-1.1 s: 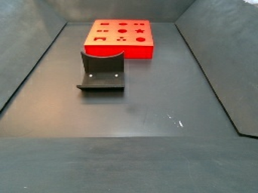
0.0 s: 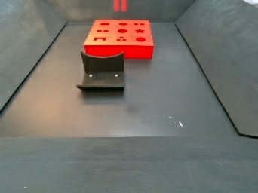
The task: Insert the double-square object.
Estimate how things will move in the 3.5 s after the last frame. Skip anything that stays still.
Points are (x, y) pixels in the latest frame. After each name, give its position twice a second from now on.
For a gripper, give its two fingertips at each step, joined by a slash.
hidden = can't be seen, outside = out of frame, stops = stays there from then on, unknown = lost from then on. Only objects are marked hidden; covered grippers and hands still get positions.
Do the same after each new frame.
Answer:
red double-square peg: (120, 1) (113, 5) (106, 10) (101, 14) (101, 15) (100, 17) (102, 23) (102, 27)
robot gripper: outside outside outside (93, 9)/(108, 9) (93, 11)/(107, 11) (92, 13)/(107, 13) (94, 21)/(108, 20) (96, 26)/(109, 25)

